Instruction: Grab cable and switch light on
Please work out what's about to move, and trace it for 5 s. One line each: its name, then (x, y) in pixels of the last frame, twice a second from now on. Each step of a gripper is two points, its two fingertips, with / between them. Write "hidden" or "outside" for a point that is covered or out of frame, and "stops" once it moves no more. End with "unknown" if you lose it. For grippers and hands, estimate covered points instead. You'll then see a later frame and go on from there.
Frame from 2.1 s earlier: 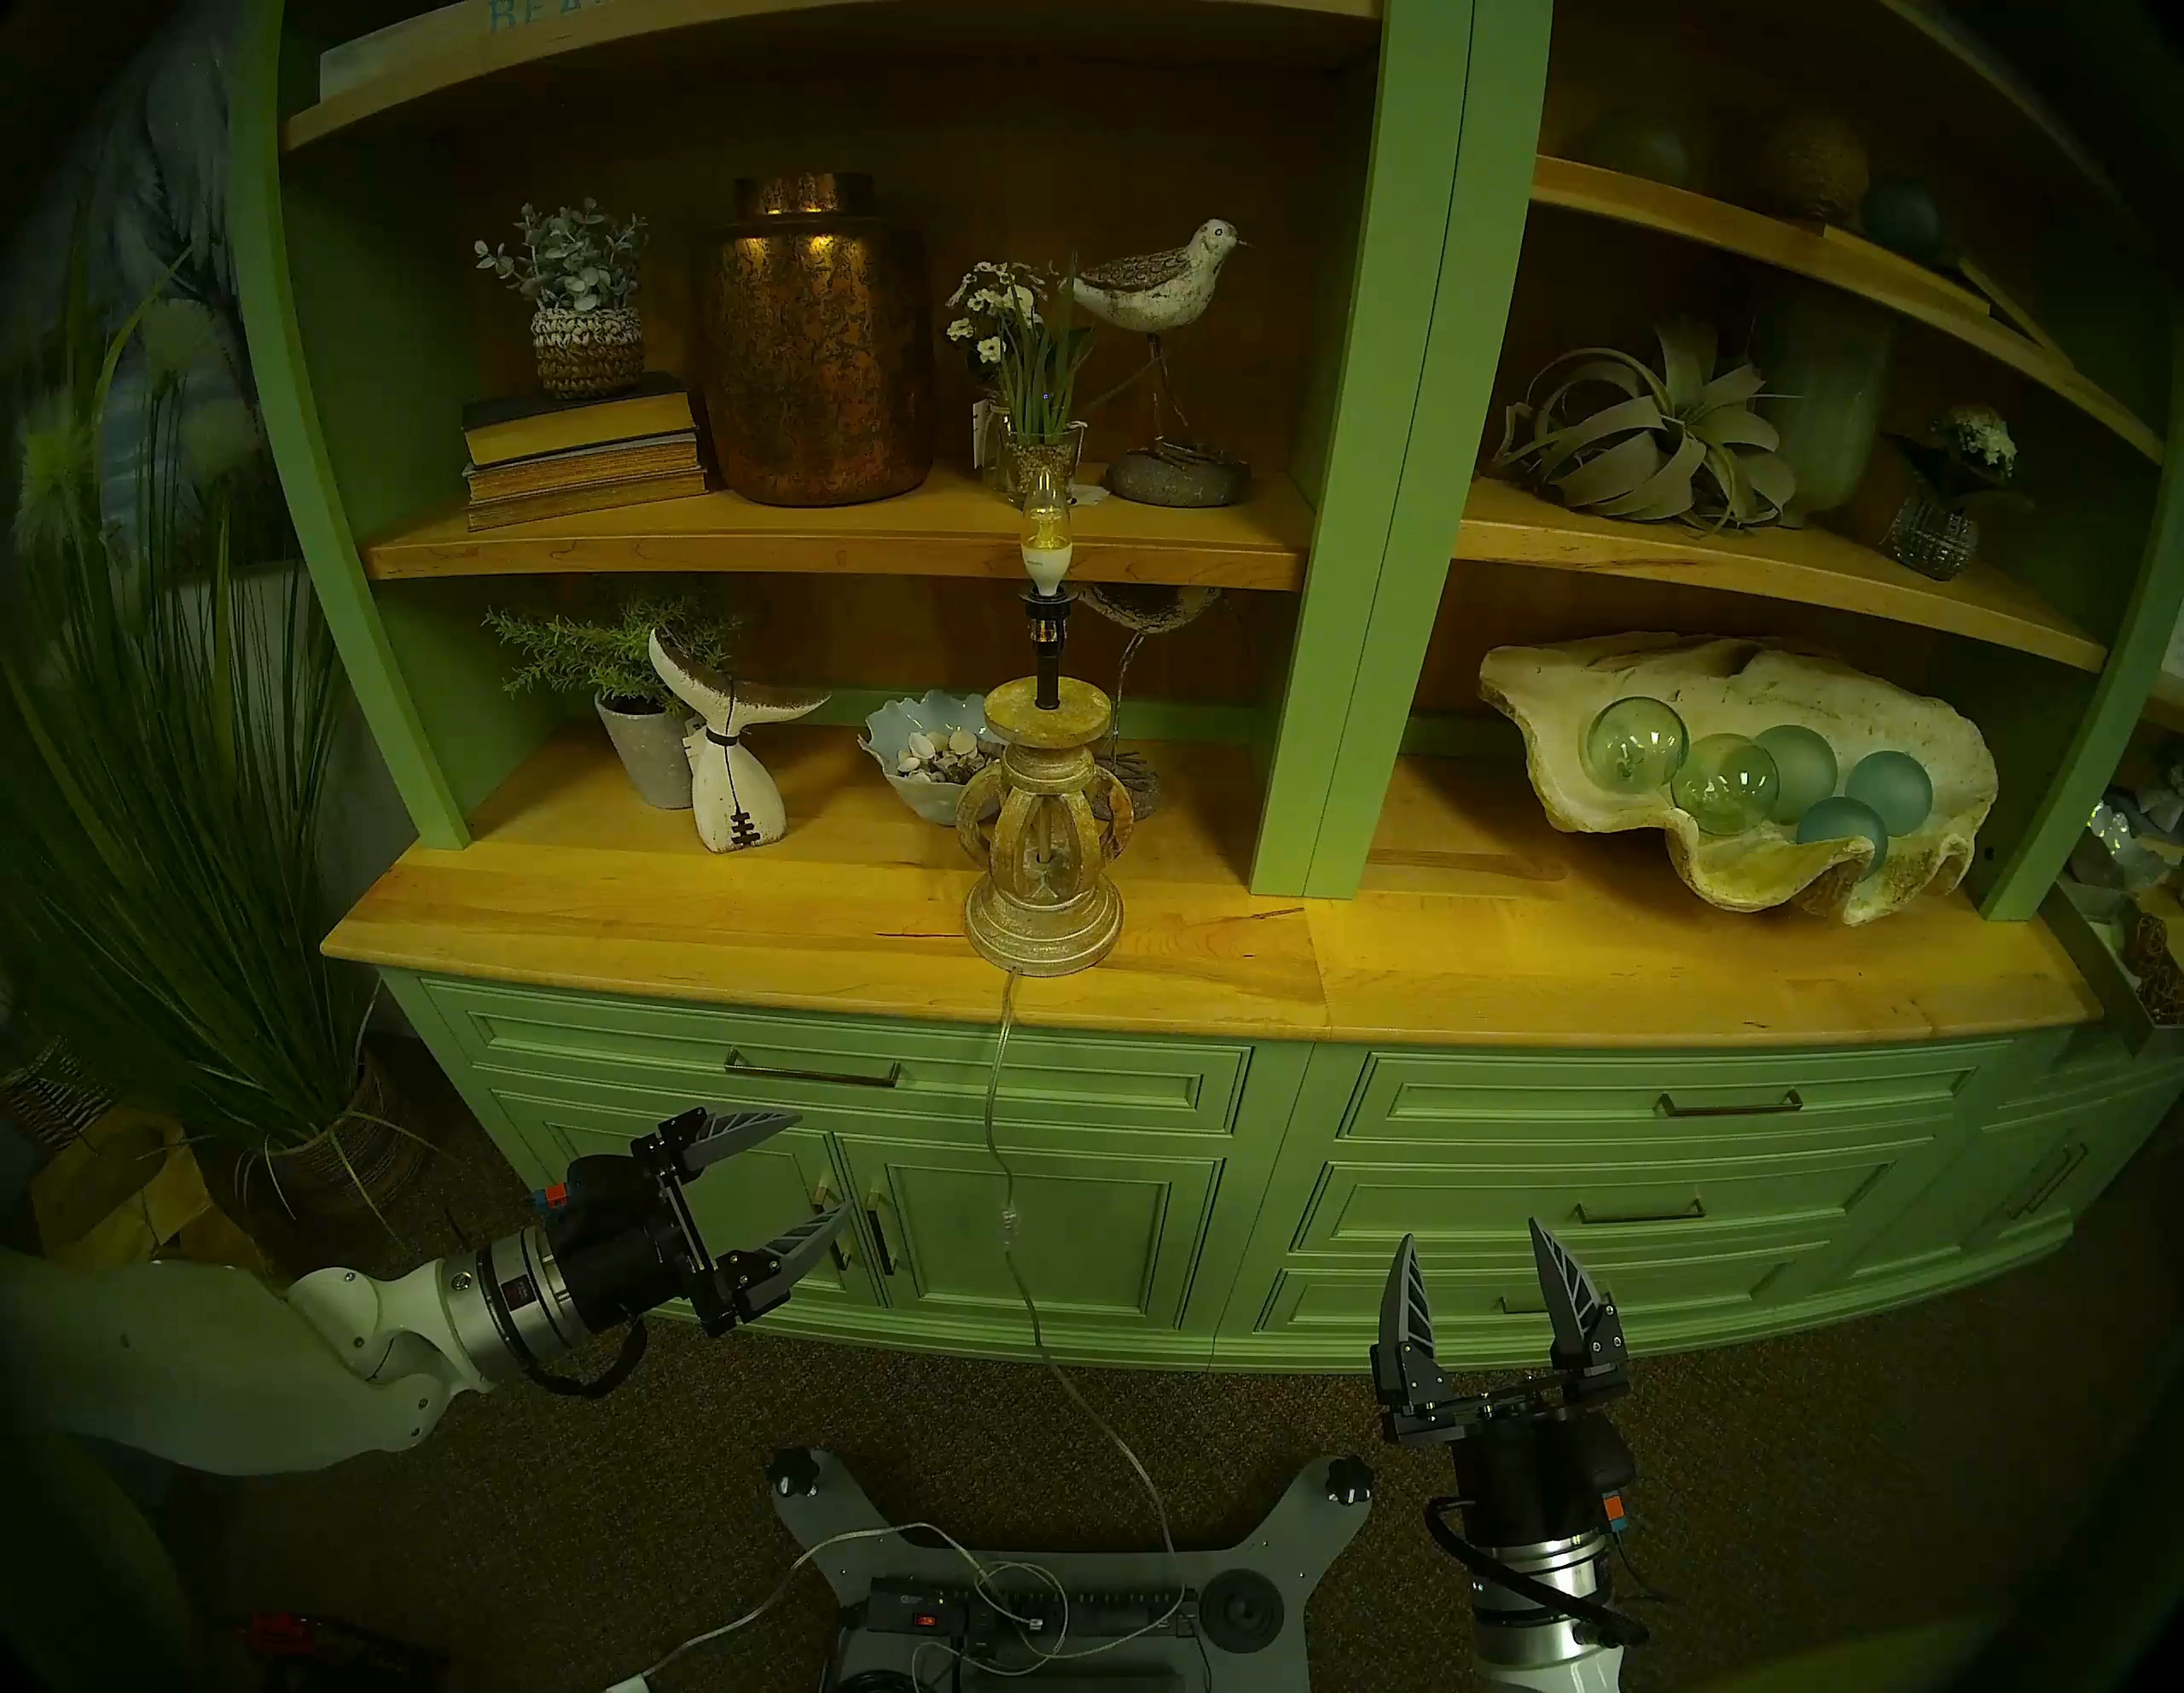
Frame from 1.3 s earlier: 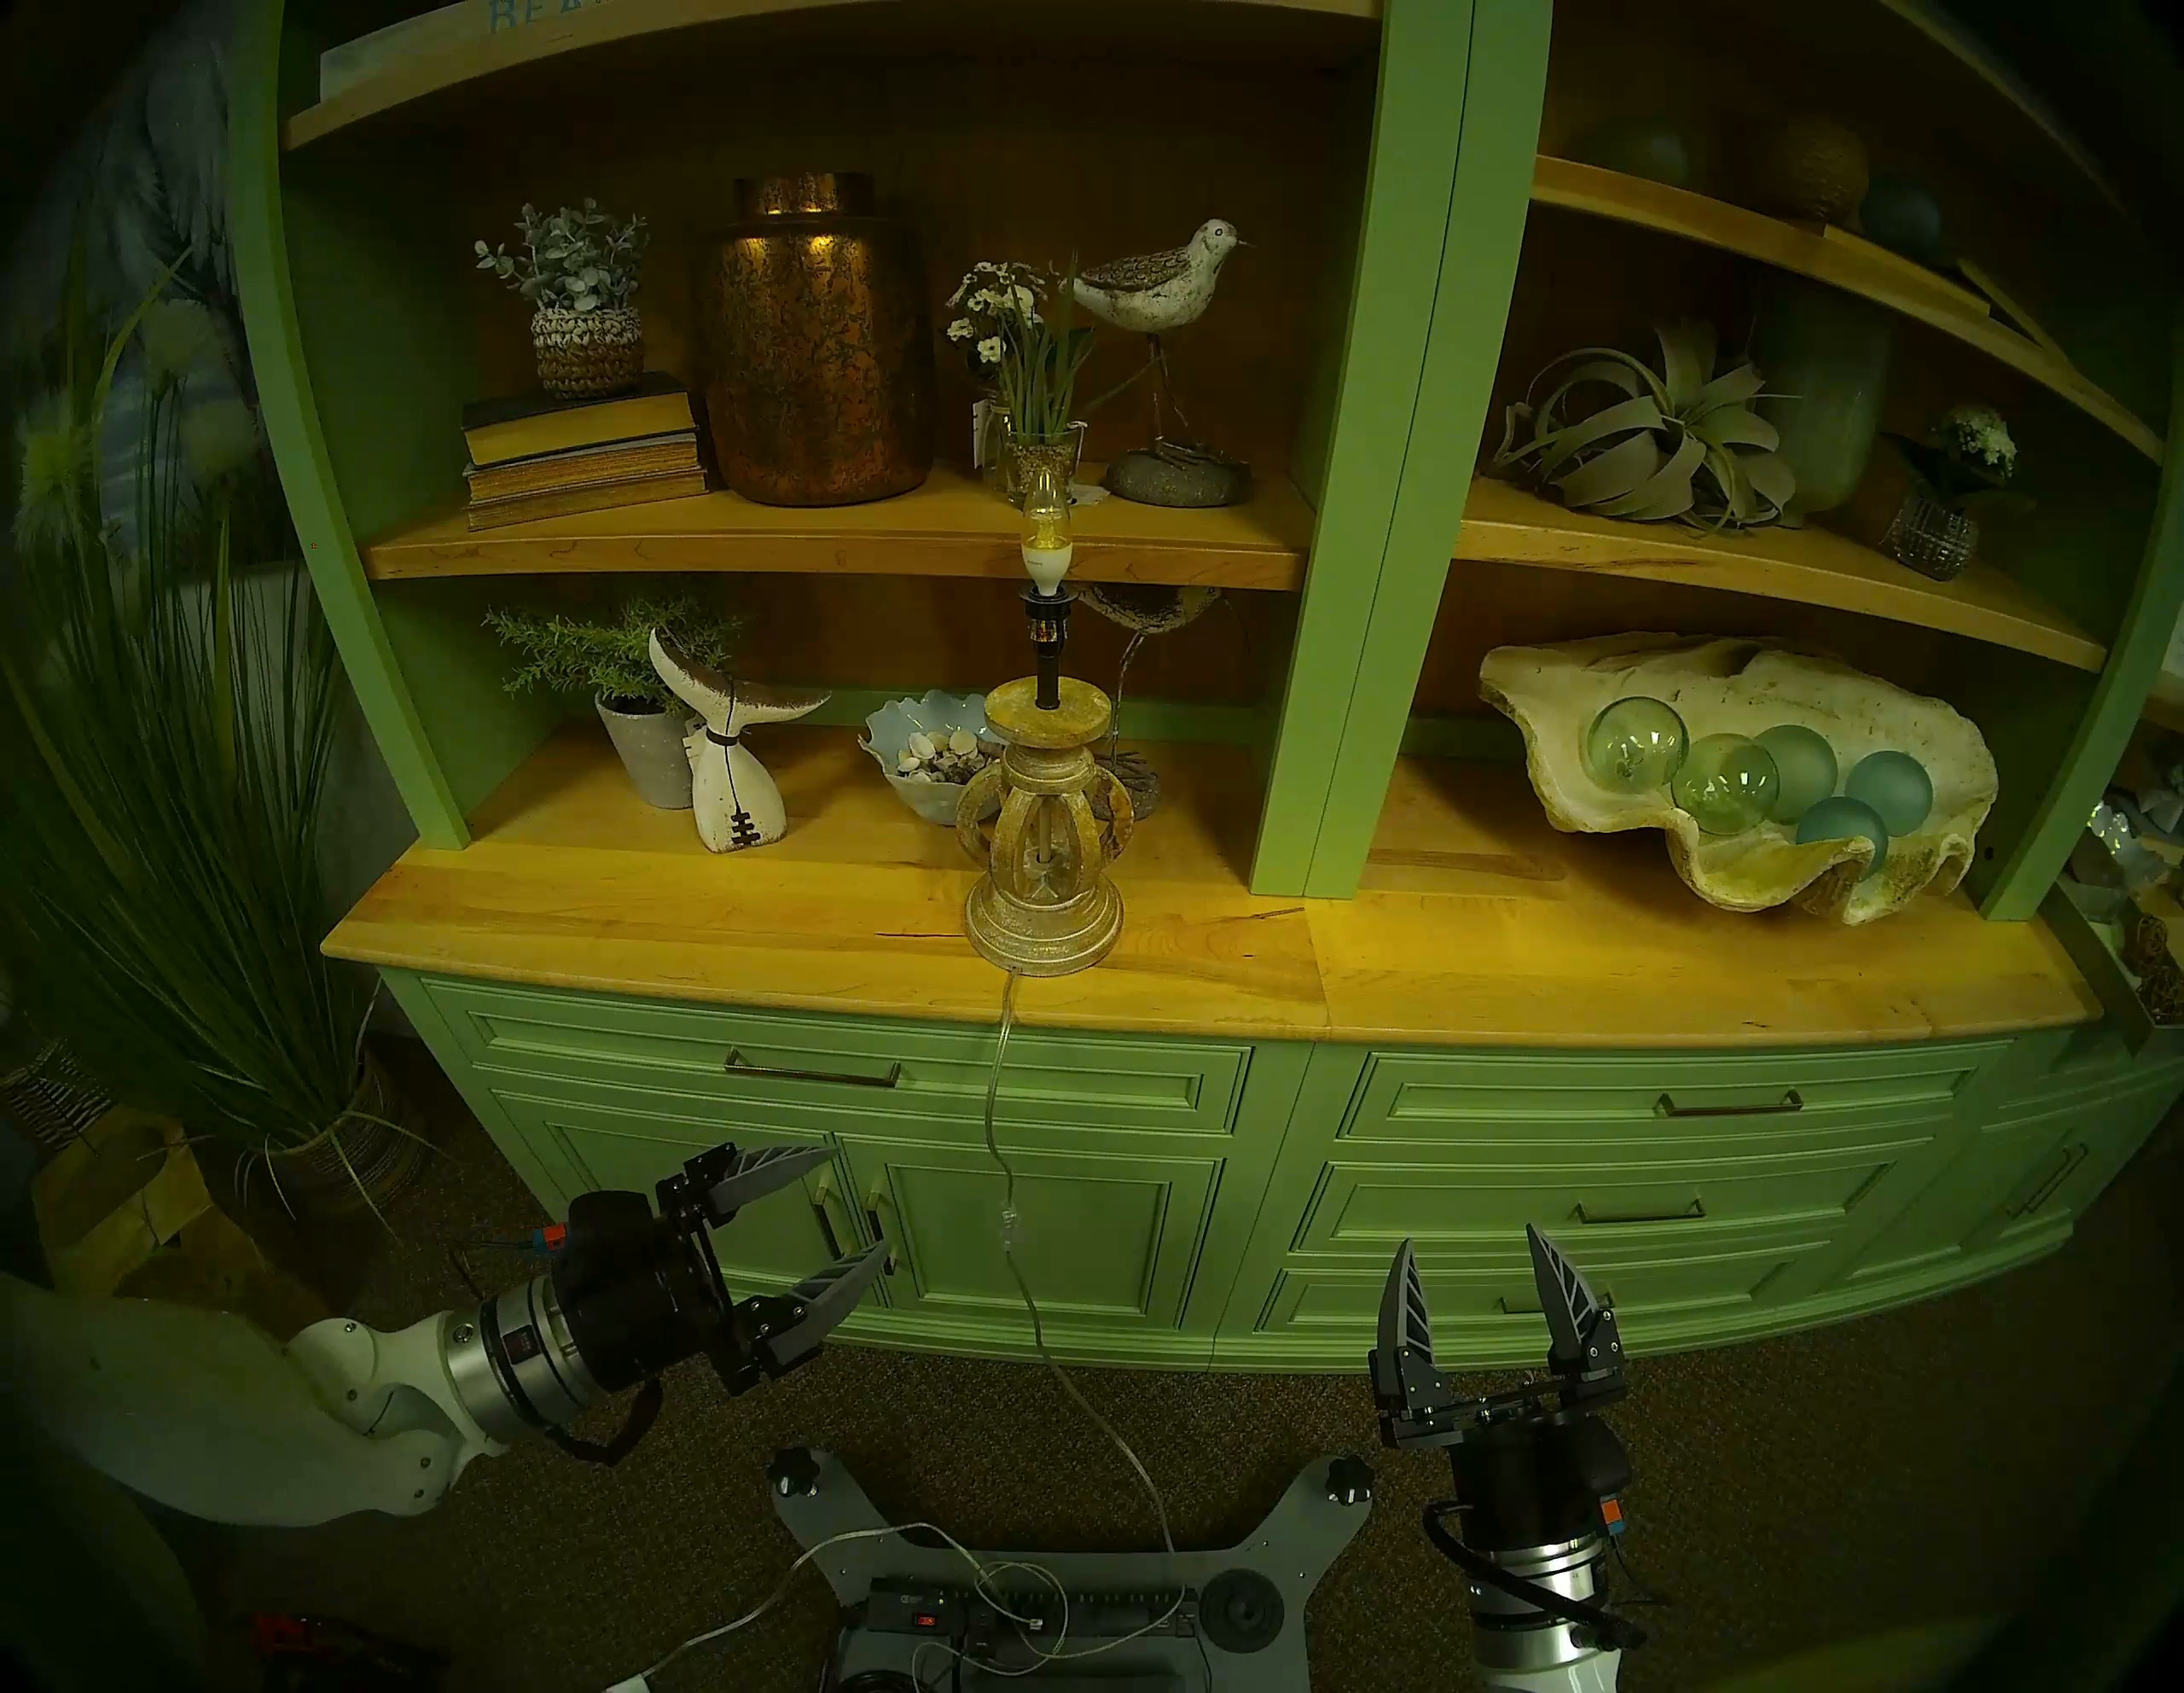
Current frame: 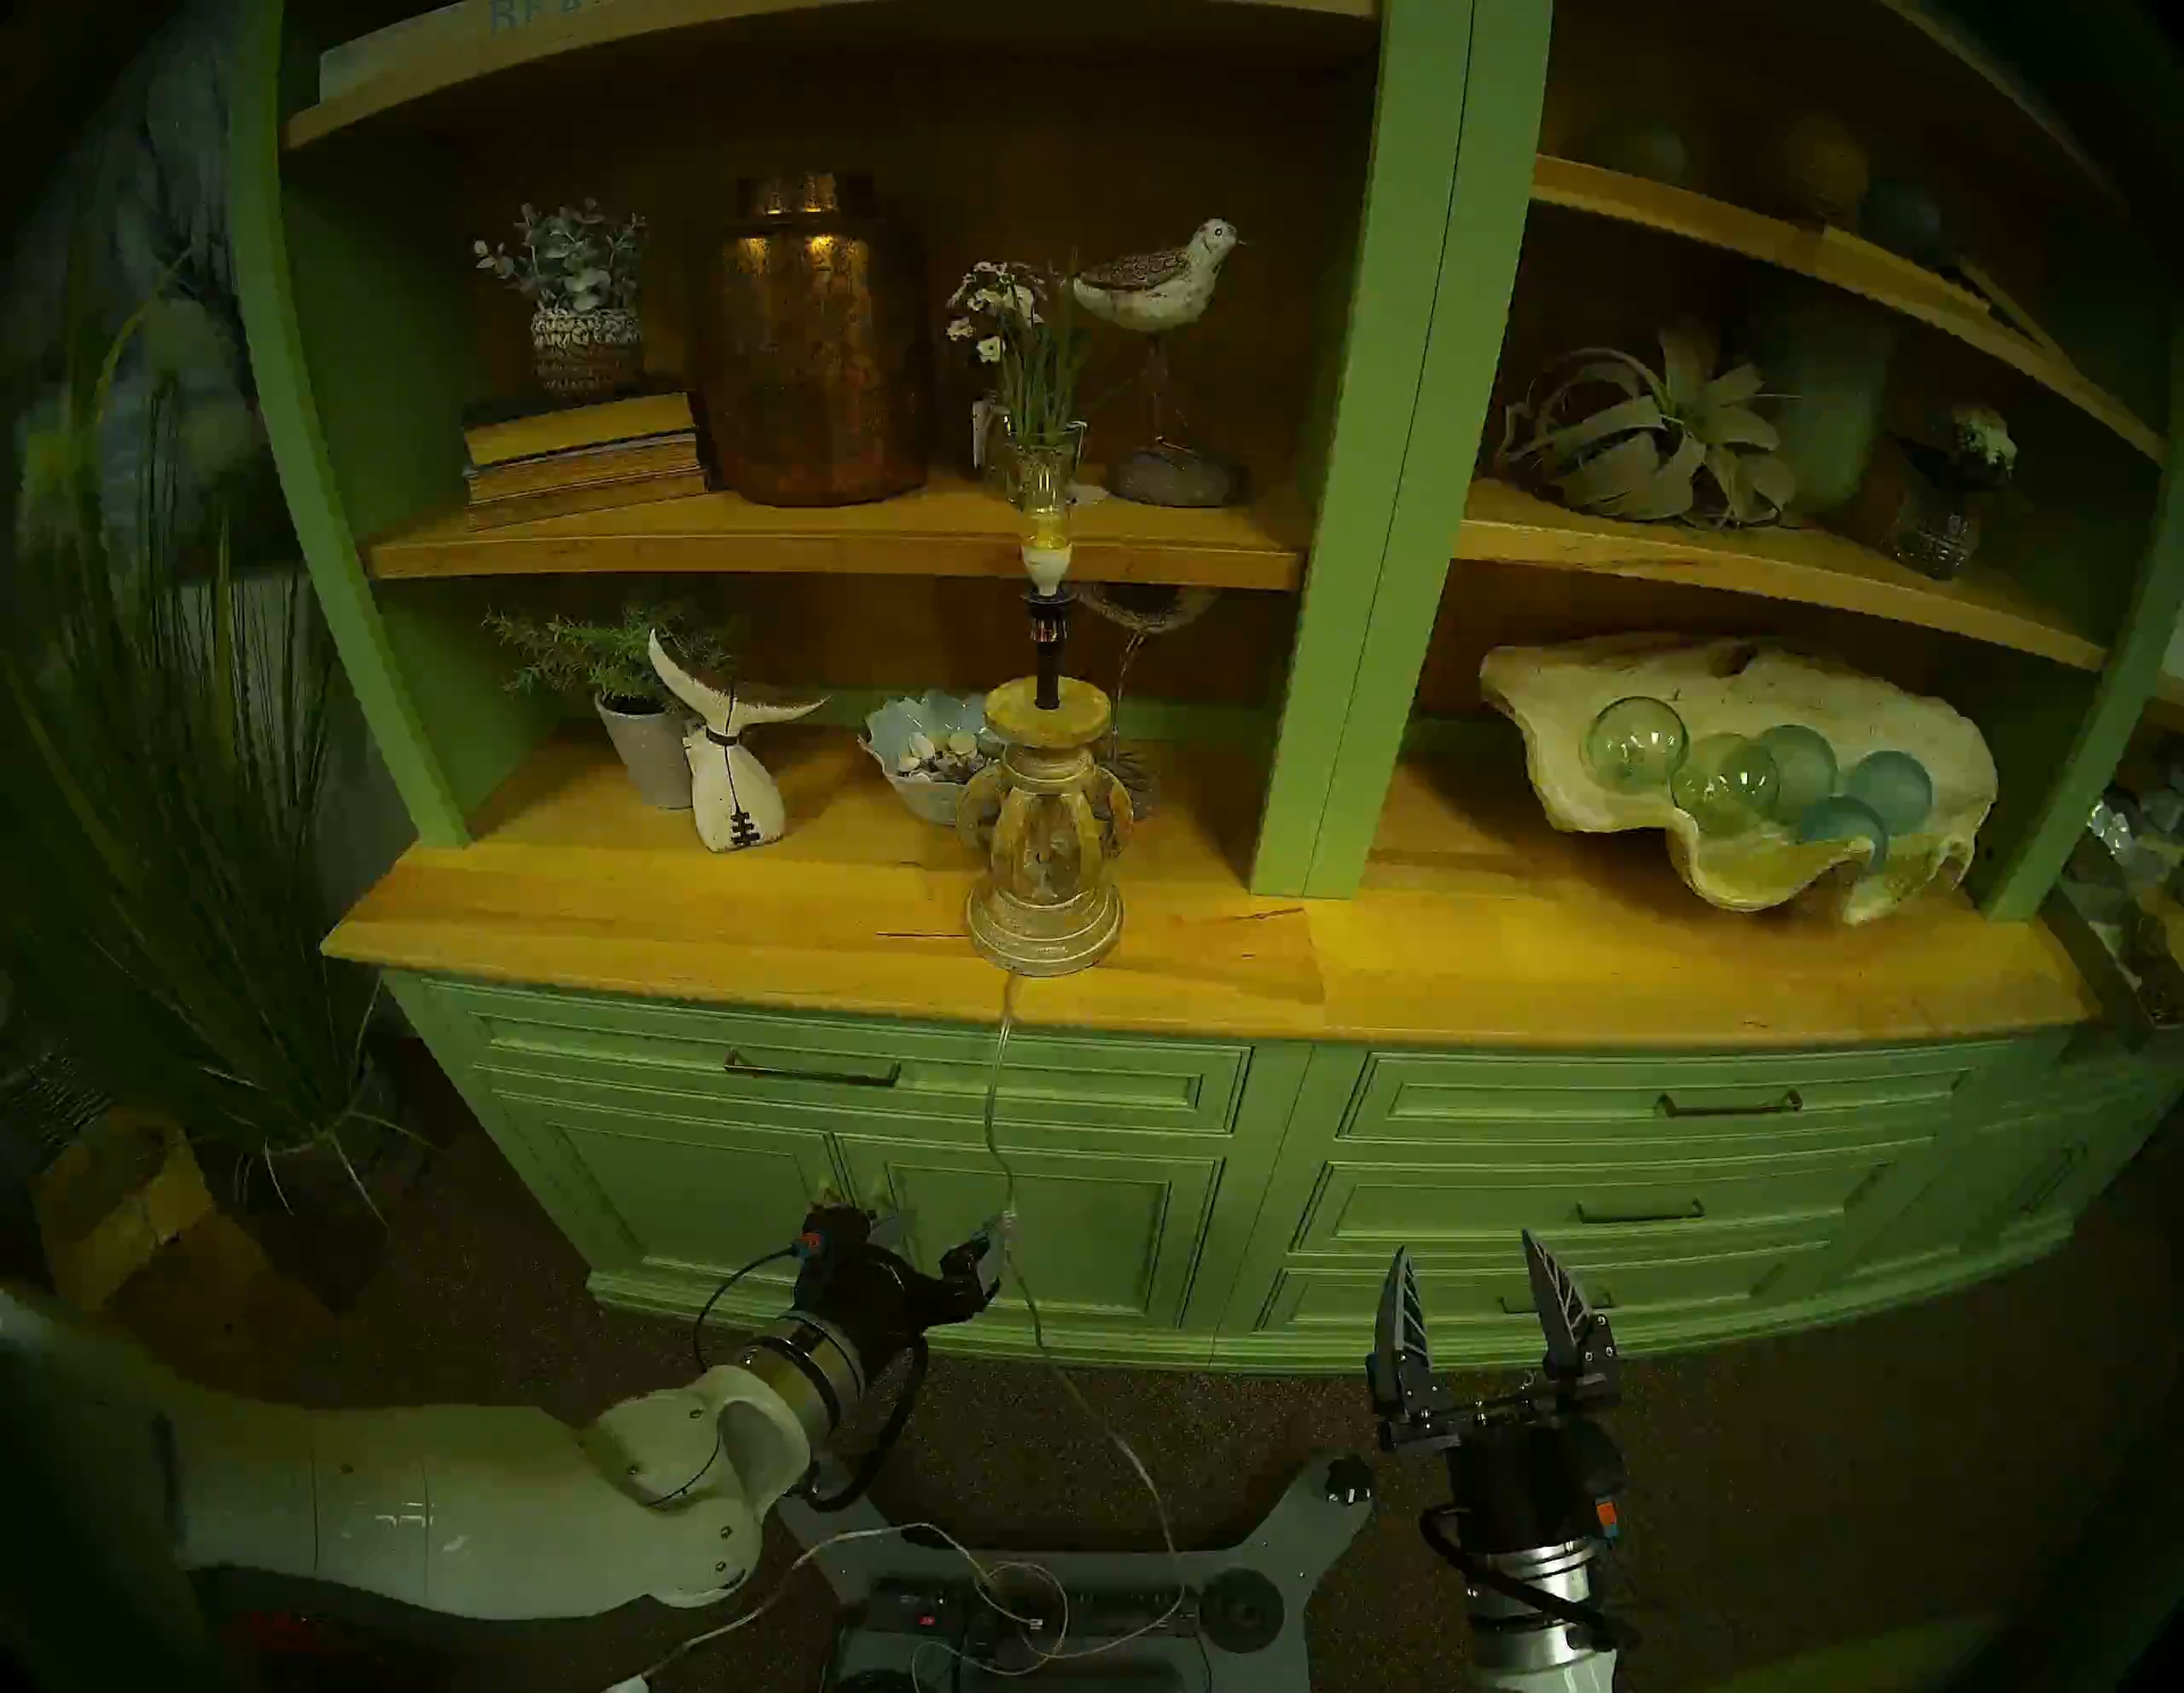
robot's left gripper: (890, 1240)/(972, 1245) (903, 1219)/(991, 1227) (898, 1194)/(988, 1212) (861, 1220)/(954, 1206) (911, 1221)/(1004, 1211) (925, 1216)/(1014, 1214) (985, 1199)/(1073, 1207) (950, 1192)/(1035, 1201) (967, 1191)/(1049, 1197) (1030, 1190)/(1033, 1190) (984, 1182)/(987, 1183)

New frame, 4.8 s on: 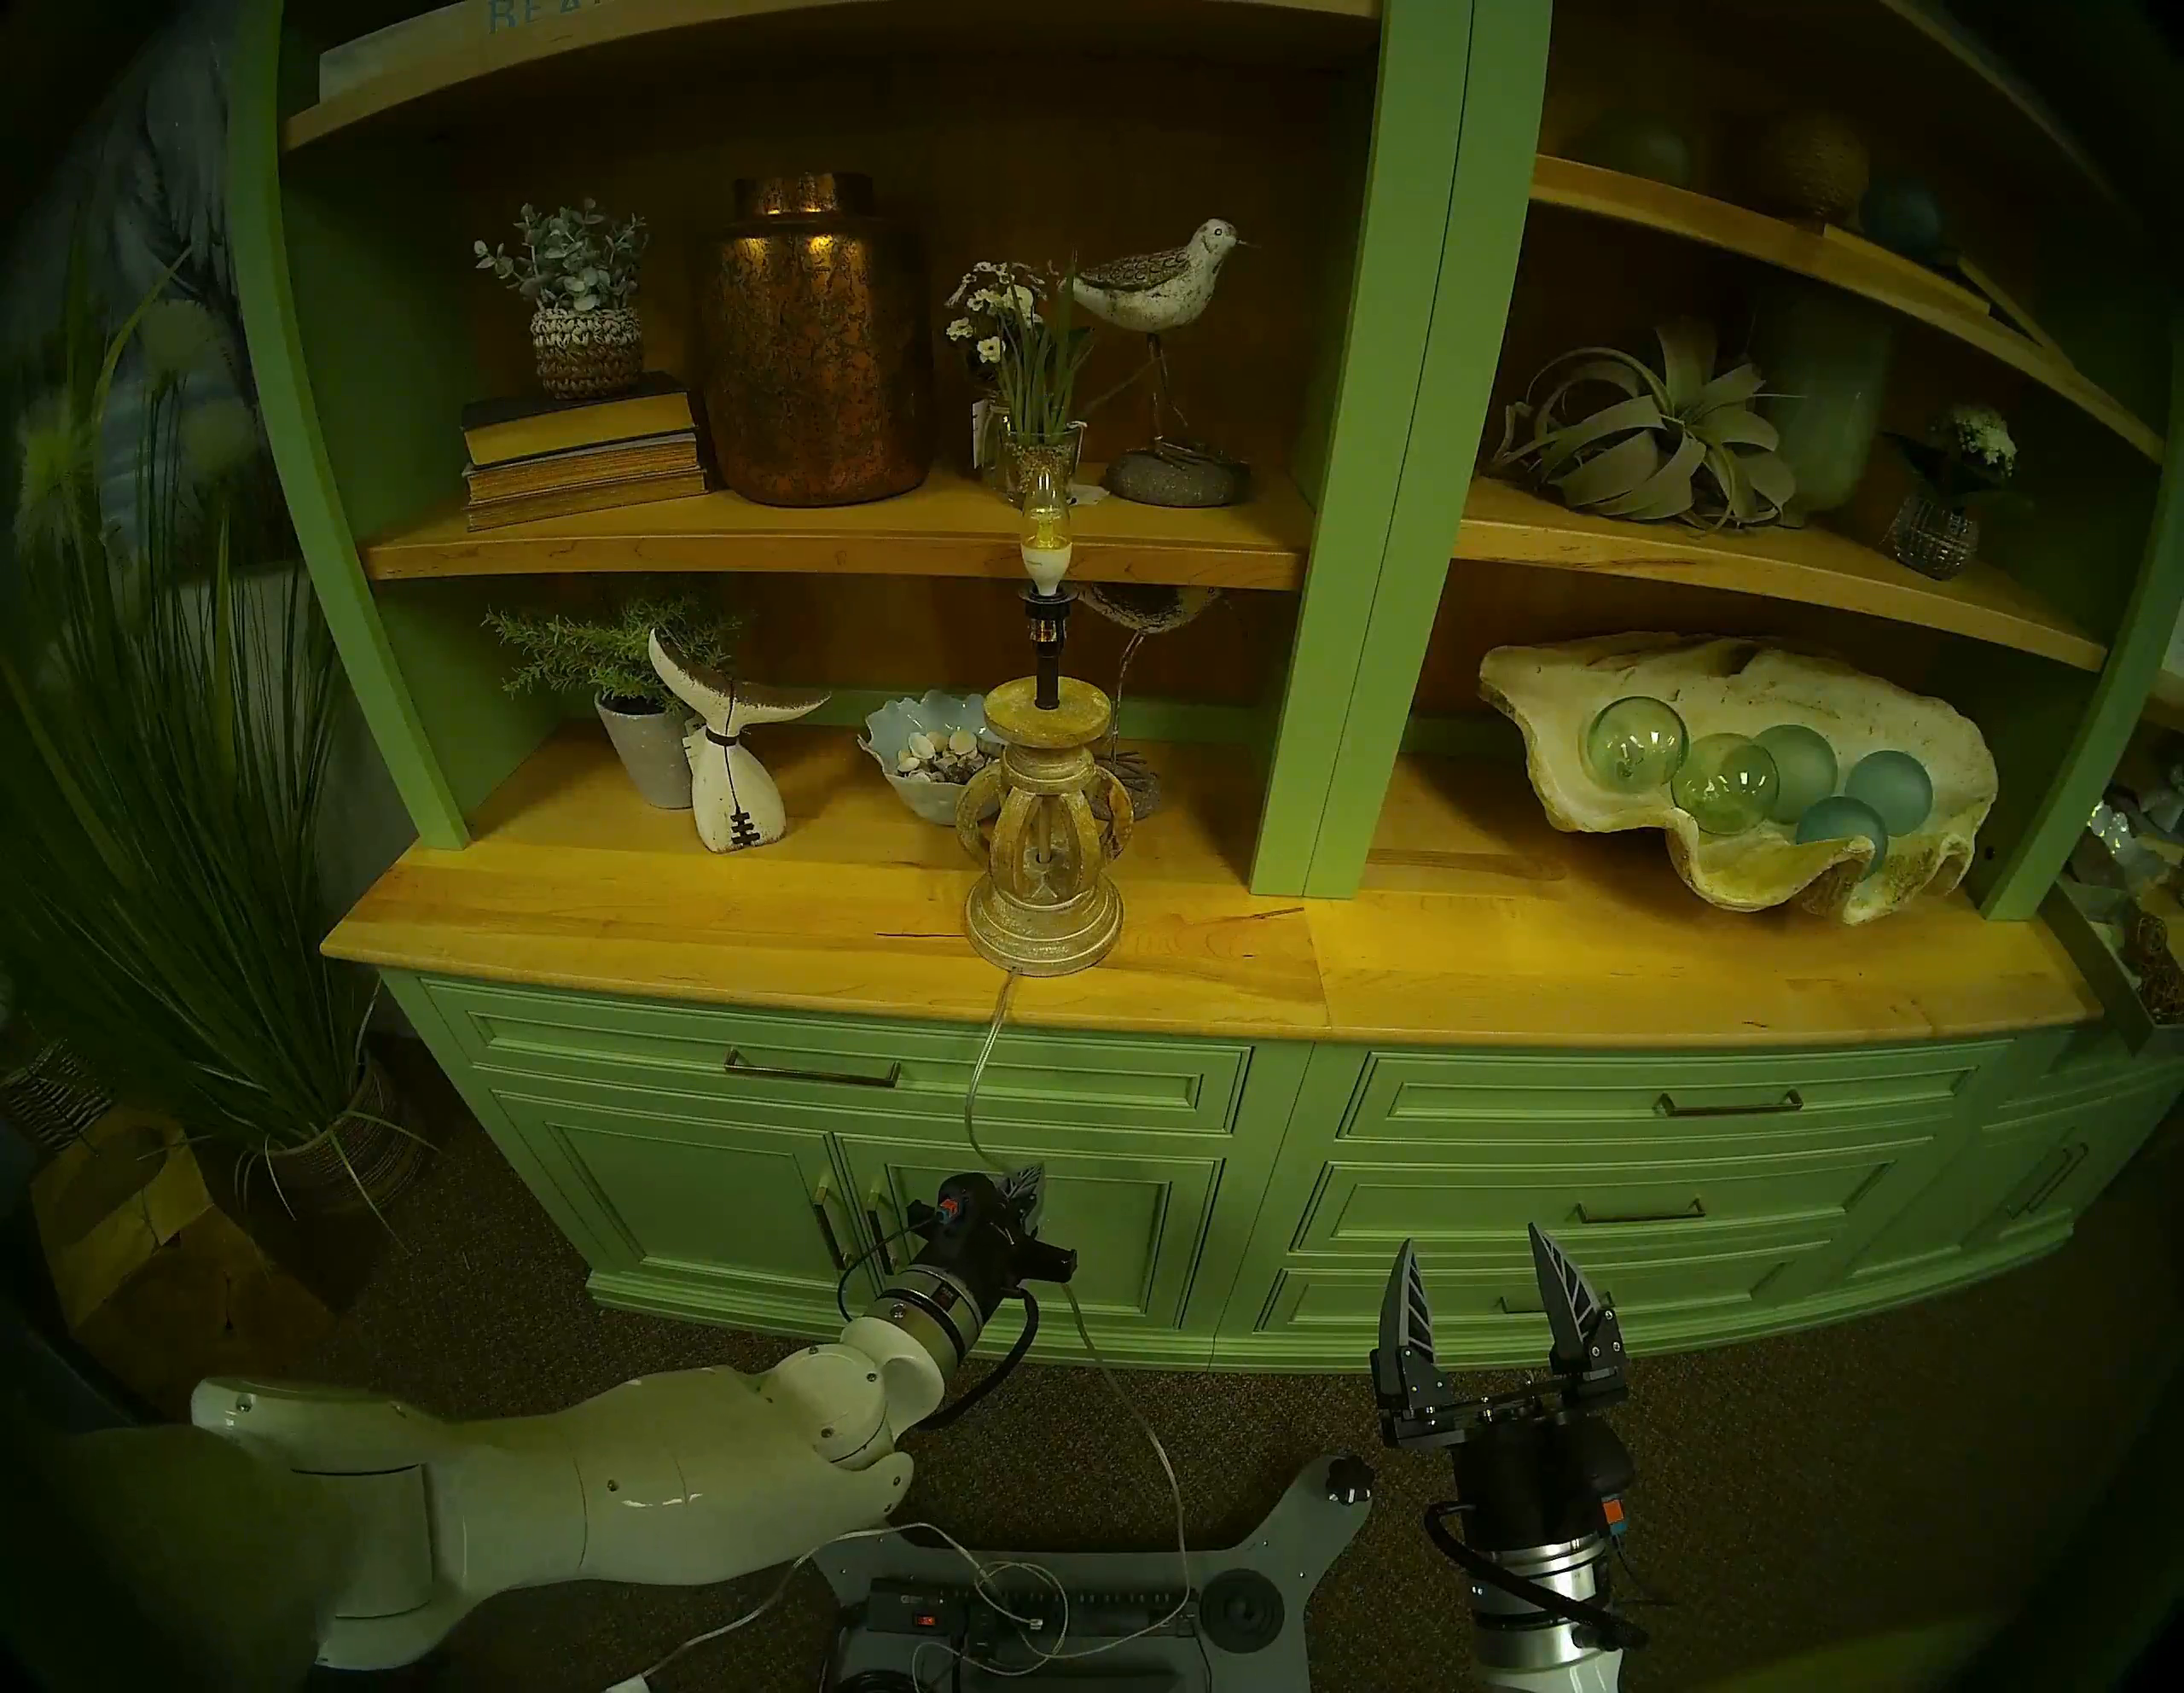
clear lamp cord with inline switch: (1020, 1219) (976, 1178) (967, 1139) (968, 1109) (981, 1092) (964, 1092) (957, 1095) (989, 1063) (1014, 1040) (1013, 1095) (1002, 1120)
robot's left gripper: (1022, 1194)/(1025, 1194) (956, 1144)/(959, 1145) (967, 1097)/(970, 1098) (910, 1056)/(913, 1058) (942, 1020)/(943, 1023) (934, 1037)/(935, 1040) (942, 1041)/(942, 1044) (967, 996)/(968, 1000) (980, 976)/(981, 979) (973, 1034)/(973, 1039) (949, 1062)/(950, 1066)

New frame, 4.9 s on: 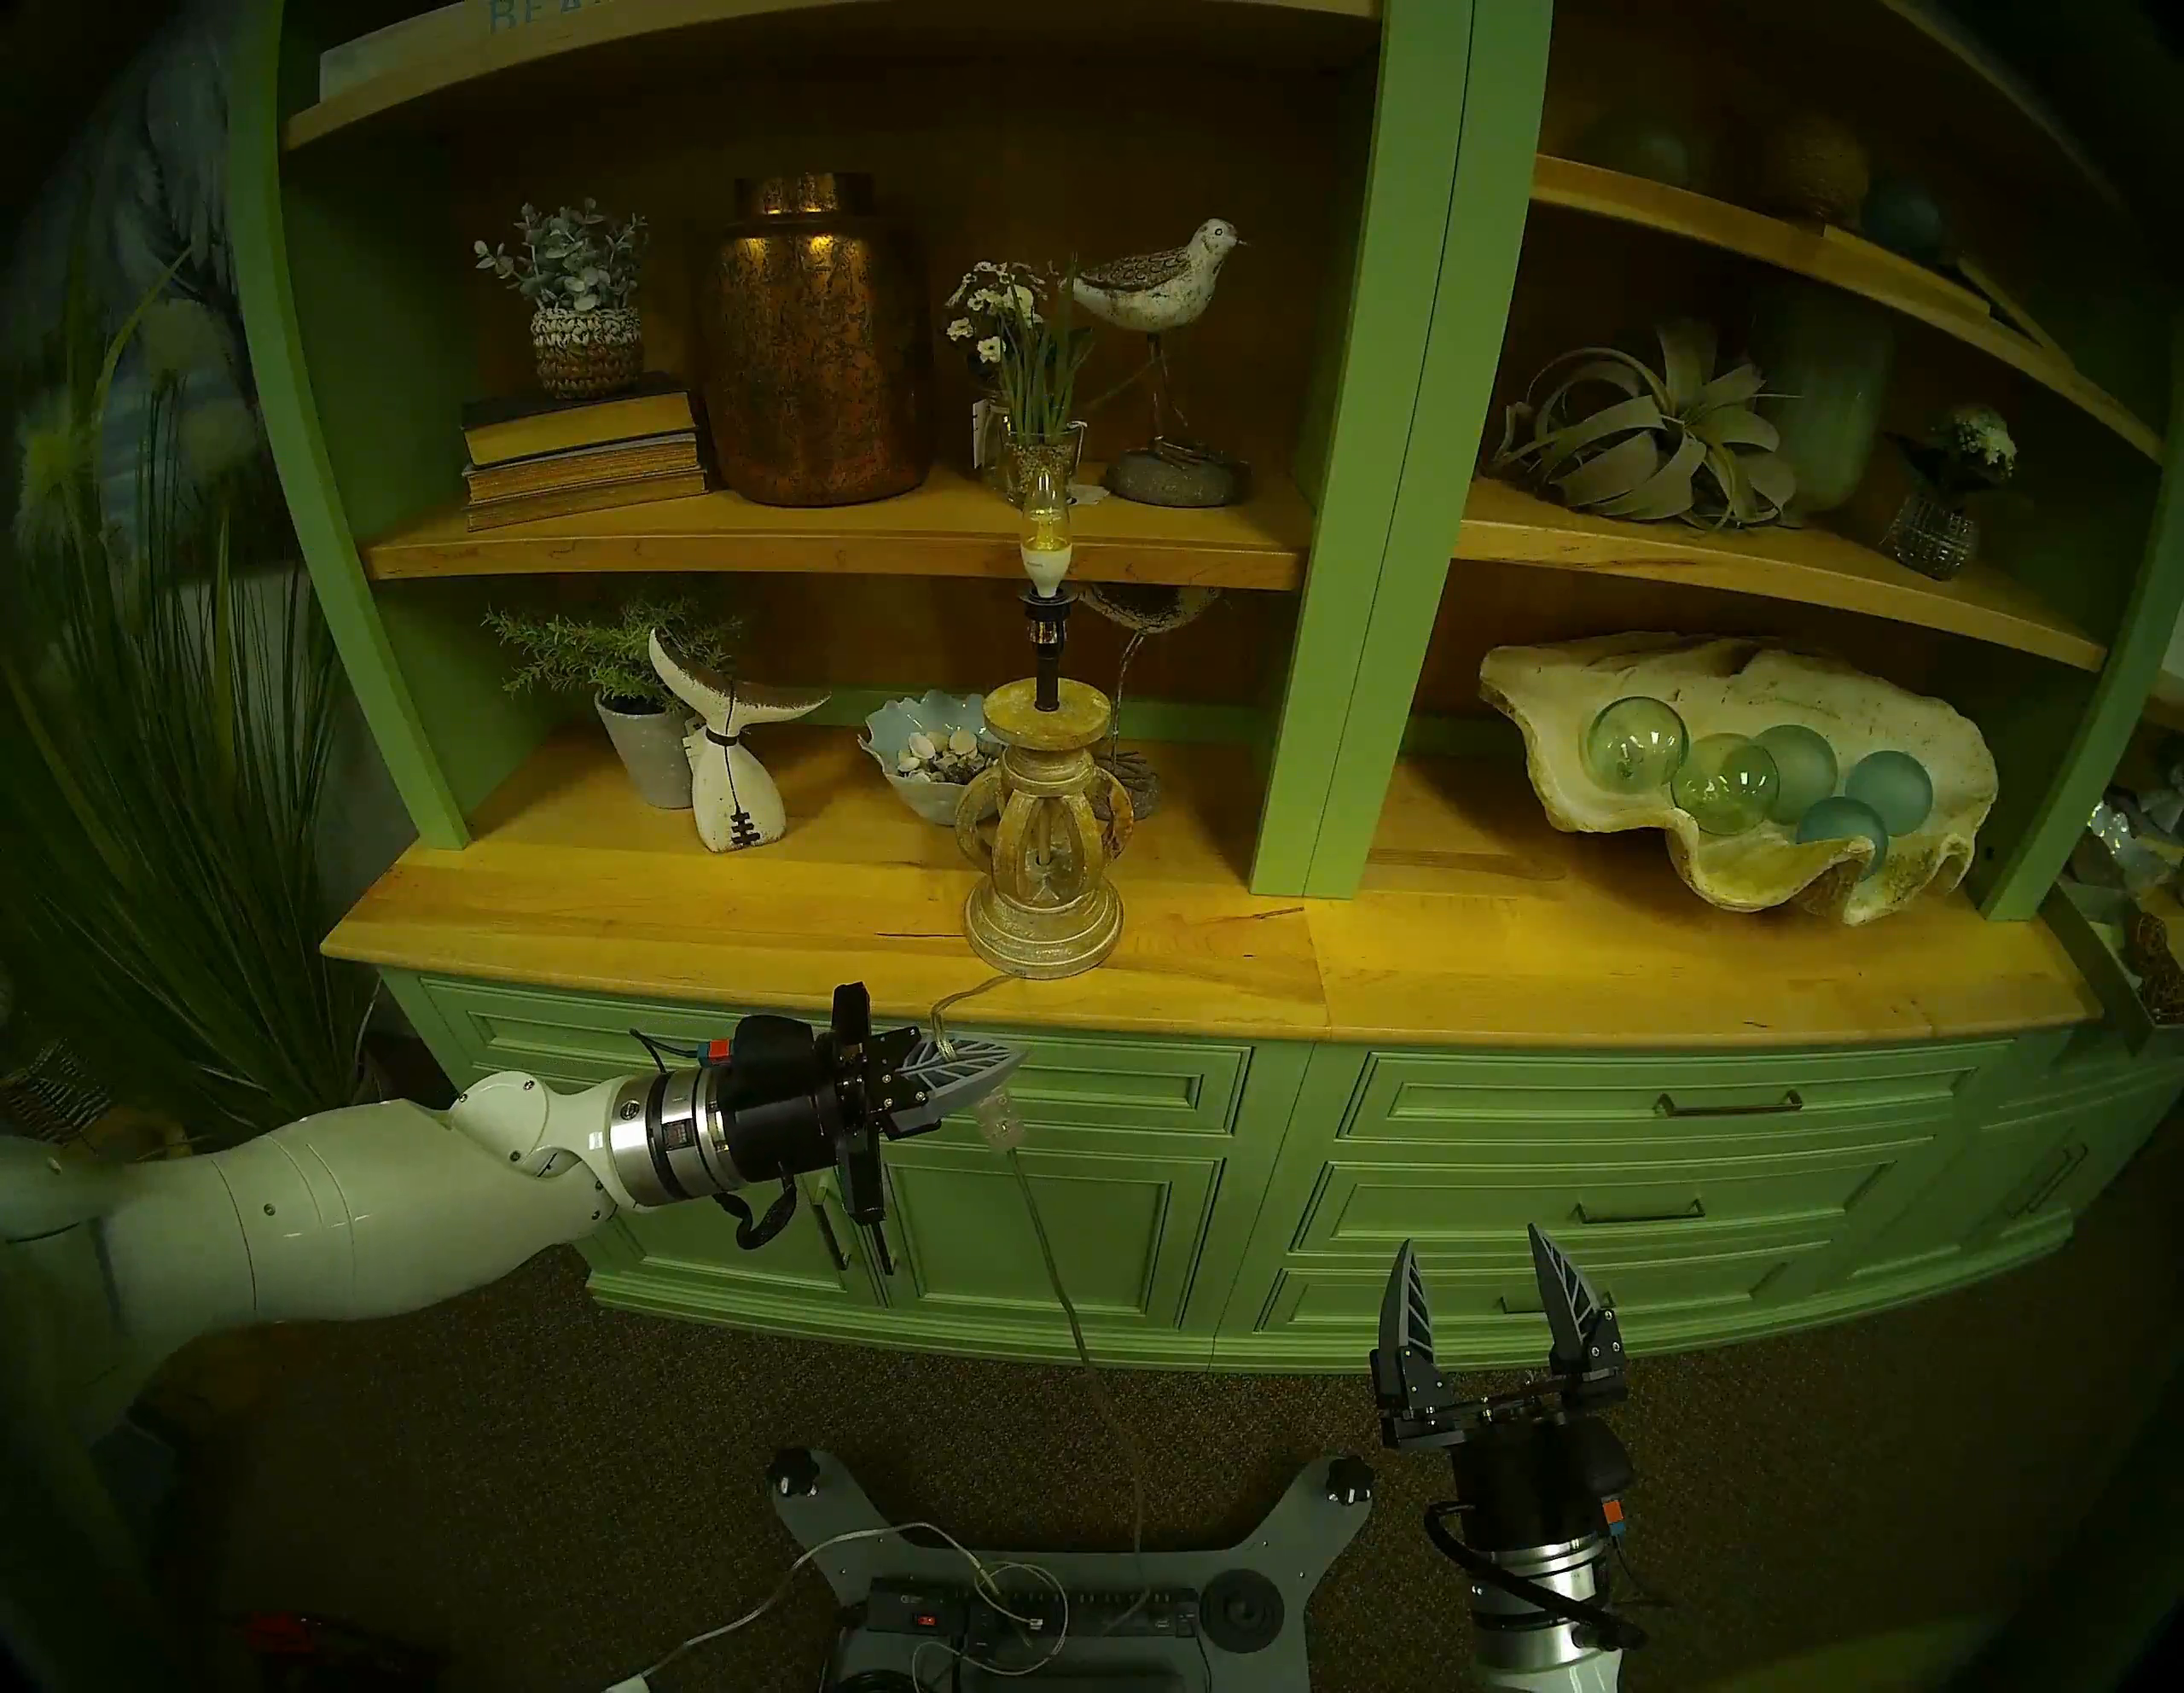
robot's right gripper: (1544, 1298)/(1427, 1316) (1544, 1298)/(1427, 1316) (1544, 1298)/(1427, 1316) (1391, 1224)/(1280, 1282) (1184, 1152)/(1096, 1255) (1248, 1134)/(1180, 1226) (1186, 1168)/(1141, 1263) (1134, 1120)/(1090, 1204) (1100, 1112)/(1058, 1190) (1077, 1083)/(1036, 1162) (1095, 1096)/(1057, 1177)

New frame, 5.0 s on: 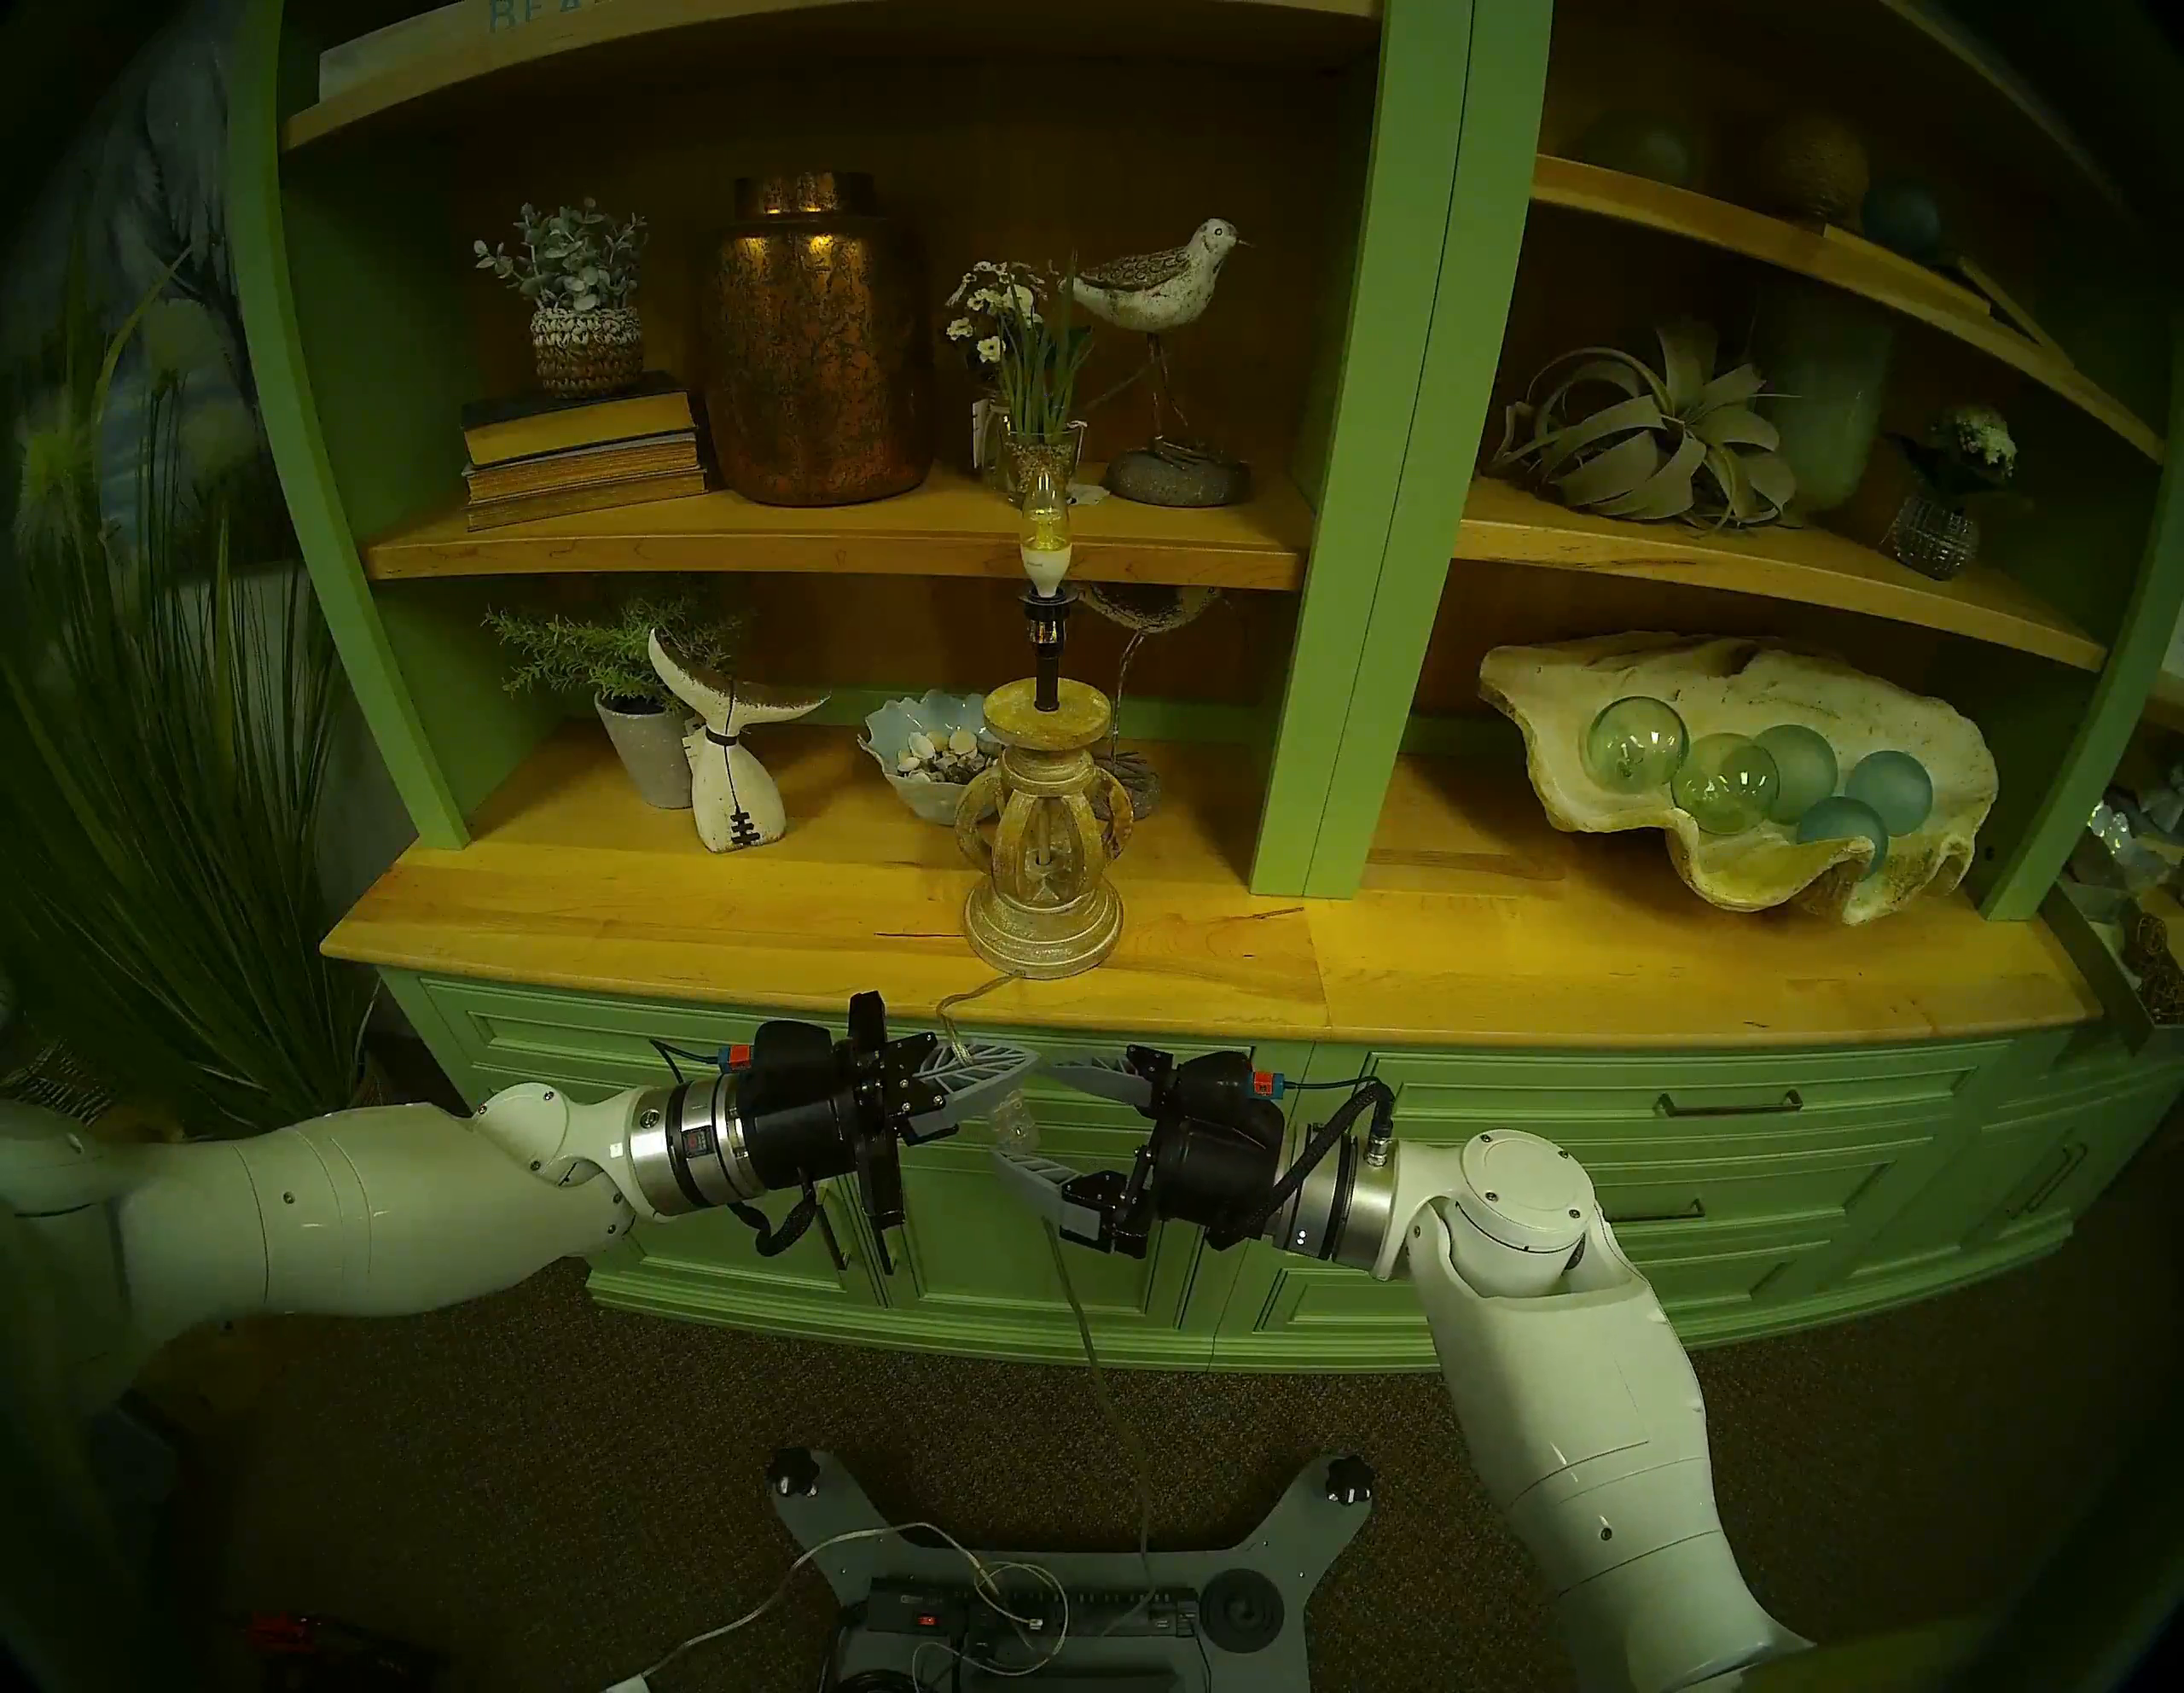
robot's right gripper: (1095, 1096)/(1057, 1177) (1062, 1124)/(1031, 1196) (1047, 1139)/(1027, 1184) (1052, 1133)/(1039, 1160) (1051, 1118)/(1035, 1154) (1047, 1122)/(1043, 1128) (1168, 1101)/(1129, 1178) (1308, 1105)/(1261, 1191) (1356, 1224)/(1292, 1310) (1563, 1276)/(1464, 1323) (1681, 1326)/(1566, 1326)

